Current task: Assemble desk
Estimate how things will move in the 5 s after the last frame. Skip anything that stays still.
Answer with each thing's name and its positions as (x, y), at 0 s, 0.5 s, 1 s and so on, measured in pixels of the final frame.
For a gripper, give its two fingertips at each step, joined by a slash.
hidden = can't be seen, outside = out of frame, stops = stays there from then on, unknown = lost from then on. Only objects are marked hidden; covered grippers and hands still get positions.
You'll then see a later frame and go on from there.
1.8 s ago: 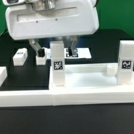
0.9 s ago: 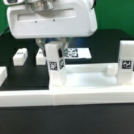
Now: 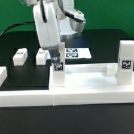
gripper: (56, 54)/(56, 61) (55, 54)/(75, 56) (51, 57)/(78, 55) (44, 60)/(72, 55) (51, 58)/(63, 57) (55, 58)/(63, 60) (59, 58)/(60, 61) (53, 56)/(65, 61) (48, 58)/(71, 58) (44, 60)/(71, 57) (50, 58)/(61, 59)

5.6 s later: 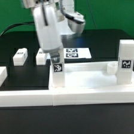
white tagged desk leg: (58, 66) (58, 65) (58, 65) (58, 65) (58, 65) (58, 65) (58, 65) (58, 65) (58, 65) (57, 64) (55, 64)
white tagged desk leg: (125, 62) (125, 62) (125, 62) (125, 62) (125, 62) (125, 62) (125, 62) (125, 62) (125, 62) (124, 62) (122, 62)
white desk top: (92, 77) (92, 77) (91, 78) (91, 78) (91, 78) (91, 78) (91, 78) (91, 78) (91, 78) (90, 77) (89, 77)
gripper: (55, 57)/(56, 61) (58, 56)/(55, 61) (60, 54)/(54, 64) (69, 37)/(64, 43) (69, 38)/(65, 44) (84, 41)/(85, 50) (88, 44)/(88, 52) (89, 60)/(91, 69) (86, 65)/(88, 73) (87, 68)/(87, 70) (87, 69)/(87, 70)

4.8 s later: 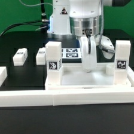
white tagged desk leg: (54, 63) (55, 64) (62, 64) (73, 64) (91, 61) (113, 57) (117, 51) (115, 50) (104, 47) (103, 49) (103, 49)
white tagged desk leg: (122, 63) (123, 62) (119, 56) (114, 50) (107, 46) (99, 42) (76, 39) (54, 43) (50, 45) (47, 50) (47, 50)
white desk top: (88, 77) (89, 77) (84, 75) (80, 73) (82, 72) (87, 70) (82, 68) (78, 71) (71, 71) (77, 77) (77, 77)
gripper: (87, 69)/(87, 70) (87, 69)/(87, 70) (77, 64)/(78, 64) (66, 64)/(67, 65) (61, 67)/(63, 67) (64, 67)/(66, 67) (58, 71)/(60, 70) (64, 76)/(65, 75) (64, 76)/(64, 76) (75, 87)/(75, 87) (76, 88)/(76, 87)

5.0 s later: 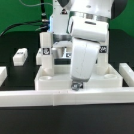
white tagged desk leg: (103, 49) (106, 49) (111, 49) (114, 49) (114, 50) stops
white tagged desk leg: (47, 50) (50, 50) (55, 50) (58, 50) (58, 52) stops
white desk top: (77, 77) (80, 77) (86, 77) (90, 77) (91, 78) stops
gripper: (76, 88)/(76, 87) (78, 88)/(78, 87) (80, 88)/(80, 87) (89, 87)/(89, 86) (87, 89)/(87, 84) (86, 91)/(87, 82) (86, 92)/(87, 82) (64, 53)/(71, 48) (59, 53)/(75, 51) (24, 20)/(51, 21) (5, 12)/(35, 14)

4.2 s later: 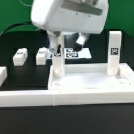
gripper: (53, 47)/(73, 47) (2, 8)/(32, 10) (6, 13)/(35, 15) (11, 31)/(33, 31) (12, 33)/(33, 33) (17, 40)/(35, 39) (20, 40)/(38, 40) (23, 44)/(40, 44) (28, 48)/(44, 49) (30, 50)/(46, 51) (30, 53)/(46, 55)

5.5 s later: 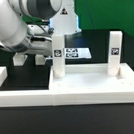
white tagged desk leg: (41, 56) (41, 56) (40, 56) (40, 56) (40, 56) (40, 56) (40, 56) (39, 56) (39, 56) (40, 46) (45, 28)
gripper: (29, 54)/(45, 56) (27, 55)/(43, 56) (27, 55)/(43, 56) (27, 55)/(43, 56) (27, 53)/(43, 55) (27, 53)/(42, 55) (28, 54)/(43, 56) (31, 55)/(41, 56) (33, 55)/(39, 56) (33, 46)/(40, 47) (42, 22)/(49, 22)

